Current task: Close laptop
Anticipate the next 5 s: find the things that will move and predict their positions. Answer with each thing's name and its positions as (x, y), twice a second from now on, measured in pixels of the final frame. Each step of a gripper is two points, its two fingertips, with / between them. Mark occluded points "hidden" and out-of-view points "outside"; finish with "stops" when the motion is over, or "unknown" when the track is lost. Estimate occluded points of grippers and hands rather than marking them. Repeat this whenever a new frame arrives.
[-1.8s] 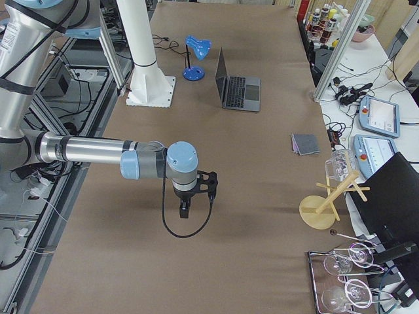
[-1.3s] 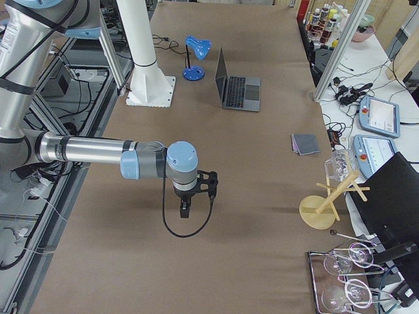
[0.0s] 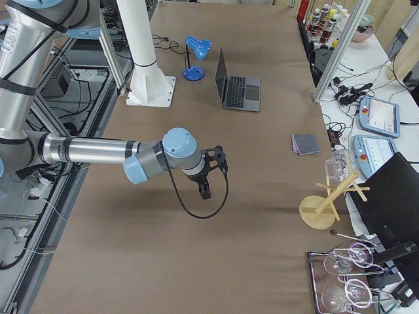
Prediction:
robot's left gripper: outside outside/(233, 2) (235, 17)/(228, 17) (225, 31)/(219, 30) (217, 45)/(216, 45) (213, 54)/(213, 54) (213, 58)/(213, 58) (214, 58)/(214, 58) (219, 57)/(219, 57) (229, 55)/(229, 55) (240, 59)/(240, 59)
robot's right gripper: (203, 168)/(209, 189) (207, 149)/(211, 170) (213, 127)/(214, 146) (200, 106)/(200, 119) (194, 99)/(194, 99) (198, 85)/(198, 85) (201, 81)/(201, 81) (207, 82)/(207, 82) (215, 81)/(215, 81) (223, 81)/(223, 81) (234, 86)/(234, 86)

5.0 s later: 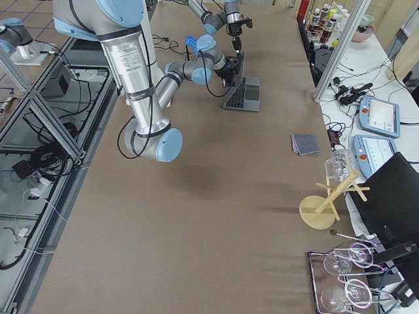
robot's left gripper: (241, 59)/(241, 59) (250, 66)/(250, 66) (253, 72)/(253, 72) (252, 71)/(252, 71) (251, 57)/(250, 57) (251, 30)/(248, 32) outside/(250, 5) outside outside outside outside
robot's right gripper: (235, 87)/(235, 87) (242, 92)/(242, 92) (246, 97)/(246, 97) (246, 95)/(246, 95) (245, 92)/(245, 92) (241, 95)/(239, 102) (233, 120)/(232, 133) (223, 149)/(223, 165) (203, 187)/(204, 209) (192, 210)/(191, 234) (189, 213)/(188, 237)

